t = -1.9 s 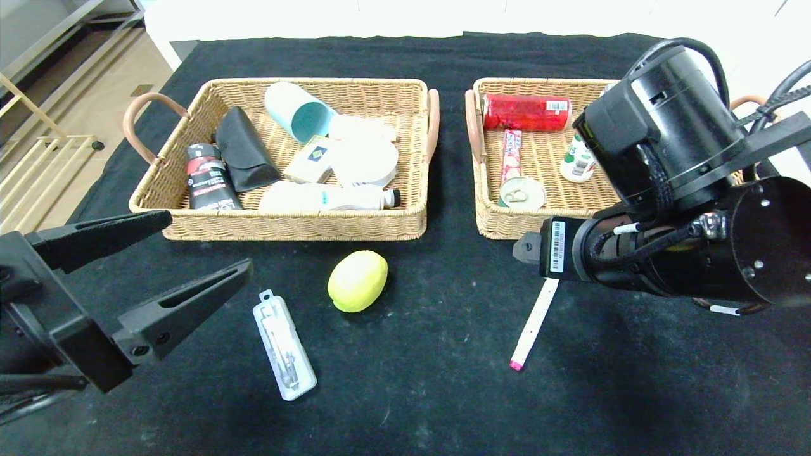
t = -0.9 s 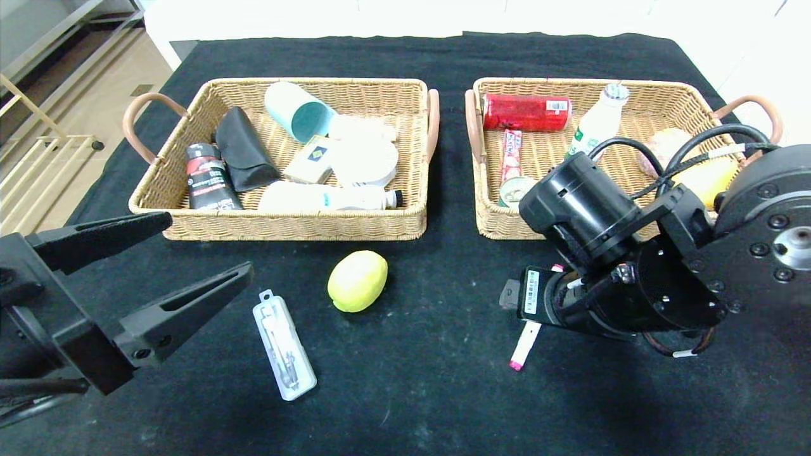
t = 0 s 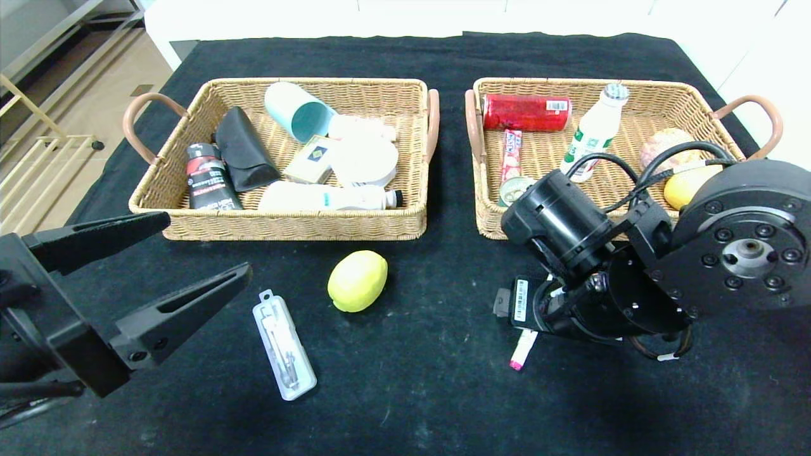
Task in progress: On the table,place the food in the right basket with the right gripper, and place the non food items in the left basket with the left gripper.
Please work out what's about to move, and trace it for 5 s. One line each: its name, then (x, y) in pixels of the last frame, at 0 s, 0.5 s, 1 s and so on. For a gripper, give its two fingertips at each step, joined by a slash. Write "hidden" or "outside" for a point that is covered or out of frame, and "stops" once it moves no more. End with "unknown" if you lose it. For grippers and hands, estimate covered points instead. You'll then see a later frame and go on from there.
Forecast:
white marker with pink ends: (537, 317) (537, 317) (536, 320) (537, 322) (530, 317) (501, 291) (439, 230) (398, 180) (374, 134) (387, 128) (388, 136)
robot's right gripper: (502, 309)/(576, 324) (521, 316)/(554, 323) (532, 321)/(542, 323) (532, 322)/(542, 324) (535, 316)/(546, 317) (504, 299)/(515, 299) (437, 244)/(448, 243) (383, 188)/(395, 187) (367, 147)/(379, 147) (382, 133)/(393, 133) (382, 135)/(392, 134)

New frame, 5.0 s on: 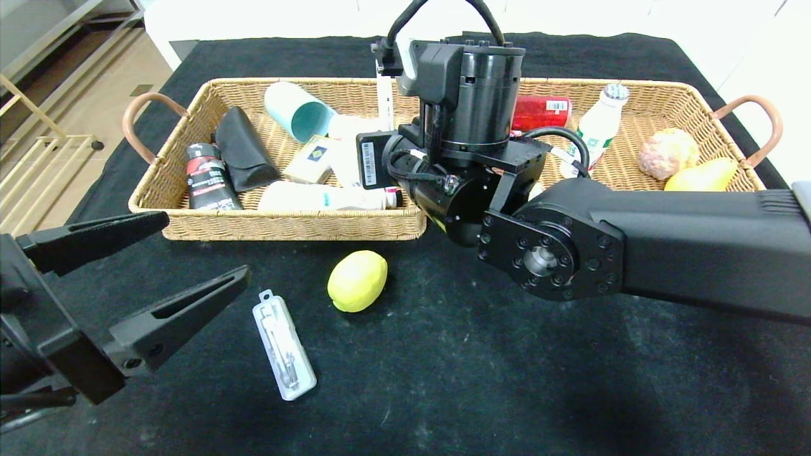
white marker with pink ends: (388, 136) hidden hidden (411, 141) stops
robot's left gripper: (169, 220)/(241, 276) (169, 220)/(241, 276) (168, 220)/(241, 276) (170, 222)/(242, 279) (172, 224)/(244, 279) (179, 229)/(250, 283) (188, 240)/(258, 294) (194, 245)/(263, 299) (187, 243)/(260, 291) (170, 229)/(249, 272) (125, 235)/(218, 269)
robot's right gripper: (382, 135)/(392, 134) (363, 138)/(410, 134) (350, 140)/(415, 135) (349, 140)/(422, 134) (363, 168)/(445, 152) (411, 252)/(479, 208) (499, 332)/(535, 263) (532, 399)/(552, 303) (561, 430)/(574, 328) (580, 426)/(592, 326) (593, 402)/(608, 307)

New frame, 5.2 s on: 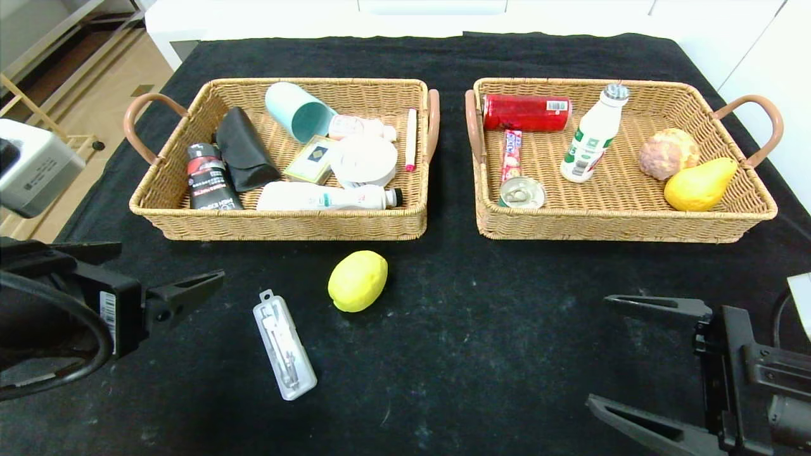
translucent plastic case: (284, 346) (284, 346) (284, 346) (284, 346) (282, 346) (279, 347) (274, 345) (266, 334) (254, 295) (236, 215) (227, 156)
robot's left gripper: (121, 247)/(216, 276) (162, 304)/(258, 292) (209, 341)/(295, 314) (222, 369)/(303, 340) (239, 363)/(314, 333) (256, 359)/(296, 343) (263, 356)/(290, 346) (261, 352)/(287, 343) (228, 322)/(257, 313) (204, 237)/(233, 227) (215, 163)/(242, 152)
robot's right gripper: (595, 396)/(612, 303) (599, 380)/(618, 293) (600, 378)/(619, 291) (602, 374)/(622, 289) (601, 376)/(620, 291) stops

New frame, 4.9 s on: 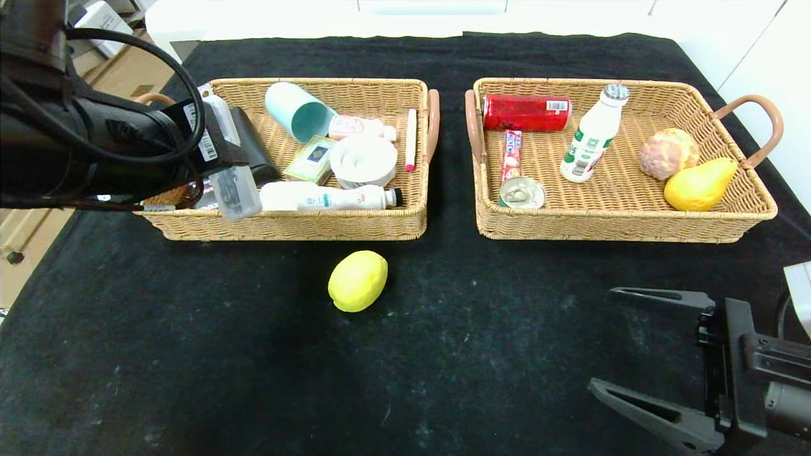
translucent plastic case: (223, 157) (238, 152) (254, 146) (267, 145) (270, 163) (272, 175) hidden hidden hidden hidden (272, 175)
robot's left gripper: (212, 171)/(239, 161) (233, 145)/(258, 136) (251, 151)/(275, 143) (255, 154)/(279, 146) (243, 158)/(291, 142) (245, 163)/(307, 146) (264, 189)/(336, 183) (293, 229)/(368, 241) (310, 254)/(384, 270) (321, 266)/(391, 282) (317, 271)/(385, 284)

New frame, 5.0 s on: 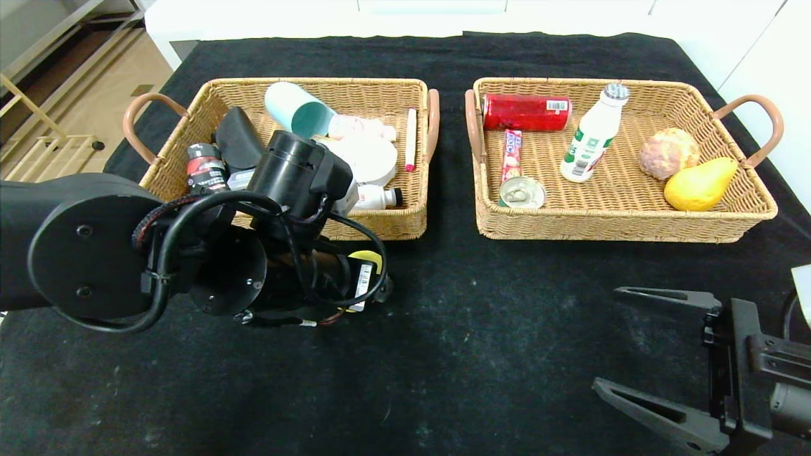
yellow lemon: (357, 281) (357, 281) (355, 281) (355, 281) (355, 280) (409, 276) (463, 273) (498, 287) (526, 302) (527, 309) (530, 313)
robot's left gripper: (317, 271)/(385, 284) (326, 266)/(393, 277) (339, 271)/(379, 277) (339, 273)/(378, 279) (341, 269)/(381, 277) (376, 265)/(420, 275) (447, 260)/(493, 273) (493, 273)/(538, 287) (500, 288)/(544, 304) (498, 289)/(548, 308) (488, 283)/(554, 307)
robot's right gripper: (602, 380)/(621, 295) (602, 379)/(622, 294) (602, 376)/(622, 292) (601, 377)/(621, 294) (606, 377)/(626, 291) (624, 359)/(646, 273) (649, 329)/(675, 249) (667, 310)/(694, 233) (669, 312)/(695, 234) (666, 318)/(692, 239) (665, 322)/(690, 242)

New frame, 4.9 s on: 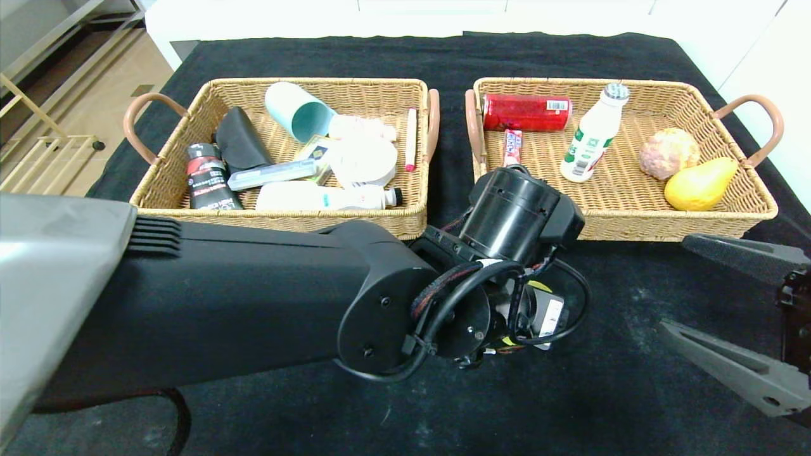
robot's left gripper: (490, 285)/(554, 308) (473, 265)/(549, 290) (428, 234)/(508, 265) (380, 216)/(449, 258) (321, 270)/(377, 328) (301, 264)/(357, 320) (293, 260)/(350, 315) stops
robot's right gripper: (665, 322)/(690, 242) (660, 329)/(684, 252) (647, 315)/(677, 252) (631, 322)/(662, 265) (628, 306)/(662, 258) (612, 317)/(658, 272) (558, 285)/(636, 264) (522, 271)/(608, 274) (509, 284)/(593, 286) (496, 295)/(577, 298) (490, 305)/(569, 308)

